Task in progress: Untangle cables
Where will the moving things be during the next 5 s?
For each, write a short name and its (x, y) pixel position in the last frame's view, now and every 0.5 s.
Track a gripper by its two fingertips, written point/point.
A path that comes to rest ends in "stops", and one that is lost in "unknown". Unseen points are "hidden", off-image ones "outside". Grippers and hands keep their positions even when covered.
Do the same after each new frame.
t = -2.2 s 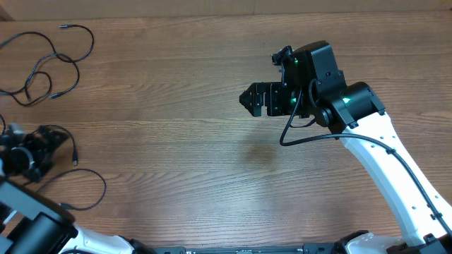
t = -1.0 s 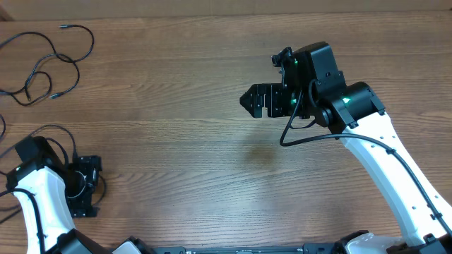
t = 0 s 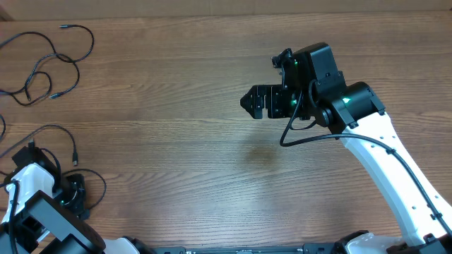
robot's left gripper: (85, 219)/(82, 196) (84, 217)/(82, 200) (80, 210)/(79, 202) (74, 205)/(74, 204) (66, 200)/(66, 199) (63, 211)/(66, 179) (37, 166)/(44, 127) (135, 112)/(170, 99) (150, 121)/(194, 116) (104, 154)/(149, 137) (104, 154)/(149, 137)
robot's right gripper: (244, 102)/(276, 101) (244, 102)/(276, 101) (244, 102)/(276, 101) (244, 103)/(276, 102) (245, 105)/(277, 104) (245, 105)/(277, 105) (243, 95)/(276, 94) (284, 82)/(318, 85) (307, 95)/(343, 101) (328, 103)/(368, 108) (321, 98)/(360, 104)

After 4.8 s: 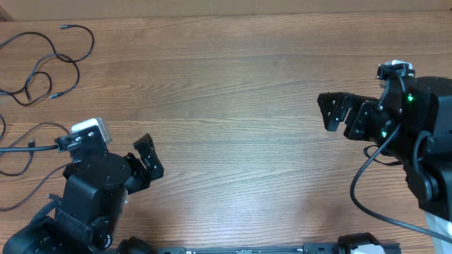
robot's right gripper: (322, 99)/(361, 105) (332, 111)/(373, 115) (350, 151)/(395, 149) (356, 161)/(403, 163) (353, 178)/(399, 181) (355, 174)/(402, 179) (347, 153)/(393, 154) (334, 154)/(377, 151) (324, 145)/(365, 138) (326, 140)/(367, 132) (321, 143)/(361, 135)

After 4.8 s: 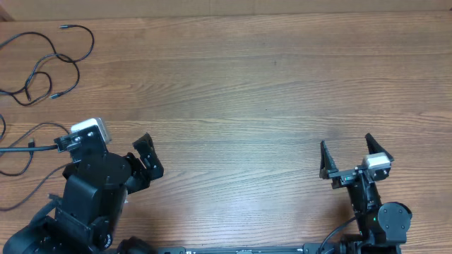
robot's left gripper: (103, 154)/(148, 137) (103, 154)/(148, 137) (103, 154)/(148, 137) (103, 154)/(148, 137) (103, 154)/(148, 137) (103, 154)/(148, 137) (103, 154)/(148, 137) (103, 154)/(148, 137) (113, 154)/(155, 139) (136, 134)/(177, 136) (139, 128)/(179, 139)
robot's right gripper: (324, 142)/(365, 135) (316, 145)/(355, 136) (317, 145)/(356, 137) (321, 143)/(359, 138) stops

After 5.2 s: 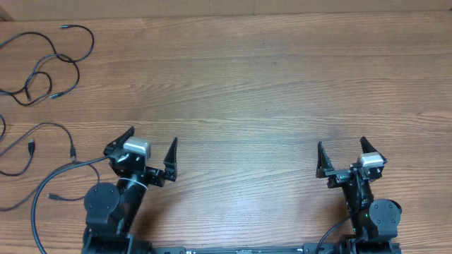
robot's left gripper: (135, 129)/(175, 138) (131, 132)/(171, 141) (128, 136)/(168, 144) (126, 143)/(165, 148) (125, 148)/(163, 149) (120, 149)/(158, 149) stops

